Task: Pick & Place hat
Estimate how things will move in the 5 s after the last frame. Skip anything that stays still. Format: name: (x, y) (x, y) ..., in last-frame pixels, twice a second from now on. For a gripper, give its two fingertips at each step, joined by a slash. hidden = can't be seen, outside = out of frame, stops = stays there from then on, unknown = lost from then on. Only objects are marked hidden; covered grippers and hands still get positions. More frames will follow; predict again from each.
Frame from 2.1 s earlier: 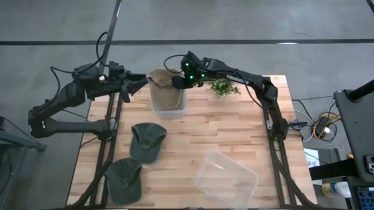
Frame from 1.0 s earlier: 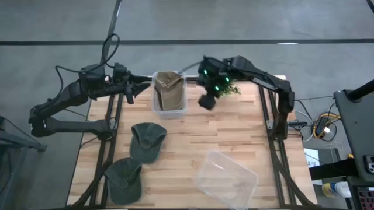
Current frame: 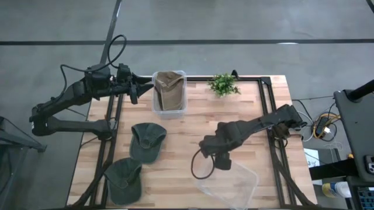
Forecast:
clear plastic bin: (226, 180) (227, 180) (230, 176) (222, 166) (227, 150) (230, 148) stops
robot's left gripper: (151, 79)/(153, 84) (151, 79)/(153, 84) (151, 79)/(153, 84) (151, 80)/(153, 85) (151, 82)/(154, 87) (152, 83)/(155, 88) (152, 83)/(154, 88) (150, 87)/(152, 93) (144, 105)/(148, 108) (136, 125)/(141, 127) (135, 130)/(140, 132)
robot's right gripper: (220, 153)/(221, 145) (221, 155)/(222, 147) (223, 150)/(223, 149) (220, 139)/(221, 138) (224, 127)/(225, 125) (224, 126)/(226, 122) (213, 123)/(217, 116) (175, 144)/(177, 135) (172, 159)/(173, 150) (174, 166)/(173, 157) (175, 168)/(174, 159)

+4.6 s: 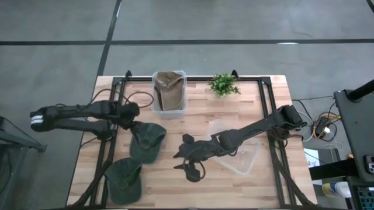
dark green cap: (147, 142) (147, 142) (147, 142) (148, 143) (153, 144) (158, 144) (165, 132) (172, 110) (177, 89) (174, 80) (179, 87)
robot's left gripper: (135, 127)/(140, 129) (132, 131)/(138, 133) (128, 134)/(134, 137) (130, 139)/(137, 142) (138, 142)/(143, 145) (144, 142)/(144, 142) (152, 138)/(152, 138) (160, 122)/(160, 122) (163, 97)/(163, 97) (164, 90)/(164, 90) (170, 96)/(170, 96)
robot's right gripper: (174, 167)/(174, 158) (175, 169)/(174, 159) (175, 169)/(174, 160) (175, 170)/(174, 161) (176, 172)/(175, 163) (175, 172)/(174, 163) (170, 172)/(169, 162) (173, 165)/(172, 154) (186, 135)/(191, 124) (201, 116)/(210, 108) (200, 108)/(206, 102)

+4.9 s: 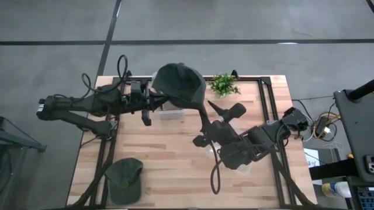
dark green cap: (179, 86) (178, 88) (182, 83) (203, 99) (217, 123) (224, 136) (230, 144) (230, 147) stops
robot's left gripper: (169, 96)/(169, 96) (170, 96)/(170, 97) (169, 100)/(170, 105) (167, 104)/(168, 110) (167, 107)/(168, 113) (167, 108)/(168, 114) (167, 109)/(168, 114) (167, 109)/(168, 115) (167, 109)/(168, 115) (165, 117)/(165, 123) (158, 134)/(157, 139)
robot's right gripper: (201, 108)/(208, 101) (202, 104)/(202, 104) (211, 92)/(211, 92) (230, 95)/(230, 95) (234, 121)/(234, 120) (235, 131)/(235, 131) (241, 137)/(241, 137) (239, 140)/(239, 139) (237, 141)/(240, 138) (230, 141)/(235, 136) (212, 148)/(214, 142)

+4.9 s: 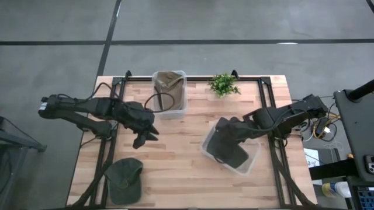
dark green cap: (124, 181) (124, 181) (124, 181) (124, 181) (121, 183) (120, 184) (119, 185) (129, 182) (141, 175) (151, 162) (155, 158)
robot's left gripper: (158, 134)/(158, 139) (154, 145)/(152, 150) (146, 169)/(144, 175) (143, 176)/(141, 182) (140, 180)/(137, 185) (133, 183)/(129, 188) (135, 184)/(131, 188) (137, 181)/(137, 182) (149, 165)/(149, 165) (154, 155)/(154, 155) (157, 152)/(157, 152)
robot's right gripper: (216, 146)/(219, 140) (206, 153)/(207, 146) (206, 152)/(208, 146) (206, 153)/(208, 146) (204, 153)/(206, 146) (202, 153)/(204, 147) (202, 154)/(203, 147) (202, 154)/(203, 147) (201, 154)/(202, 147) (202, 155)/(202, 147) (199, 156)/(198, 148)

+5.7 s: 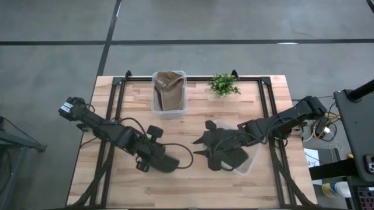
dark green cap: (159, 157) (164, 153) (161, 149) (161, 148) (163, 148) (170, 149) (193, 139) (216, 140) (226, 146) (228, 148) (228, 149)
robot's left gripper: (159, 151)/(159, 151) (162, 145)/(162, 145) (160, 143)/(160, 143) (161, 141)/(161, 141) (163, 141)/(163, 141) (165, 141)/(165, 141) (165, 148)/(164, 152) (167, 143)/(164, 151) (167, 143)/(165, 151) (167, 143)/(165, 151) (167, 138)/(166, 146)
robot's right gripper: (194, 153)/(193, 145) (181, 149)/(181, 141) (175, 148)/(176, 140) (174, 150)/(175, 142) (173, 147)/(174, 144) (177, 143)/(177, 143) (197, 129)/(197, 129) (232, 129)/(232, 129) (237, 140)/(237, 140) (238, 144)/(238, 144) (235, 148)/(240, 141)

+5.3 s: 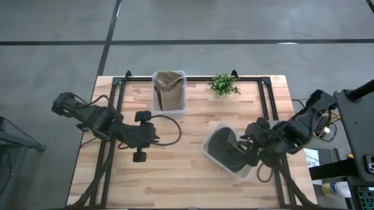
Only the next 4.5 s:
robot's left gripper: (159, 138)/(159, 141) (159, 147)/(159, 147) (147, 141)/(147, 141) (144, 132)/(144, 132) (141, 127)/(141, 127) (143, 121)/(143, 121) (146, 124)/(146, 124) (146, 125)/(146, 125) (147, 127)/(147, 127) (147, 128)/(147, 128)
robot's right gripper: (238, 142)/(240, 138) (231, 150)/(231, 150) (243, 141)/(243, 141) (254, 134)/(254, 134) (254, 133)/(254, 133) (252, 129)/(252, 129) (248, 137)/(248, 137) (244, 143)/(244, 143) (241, 138)/(241, 138) (237, 127)/(237, 127)

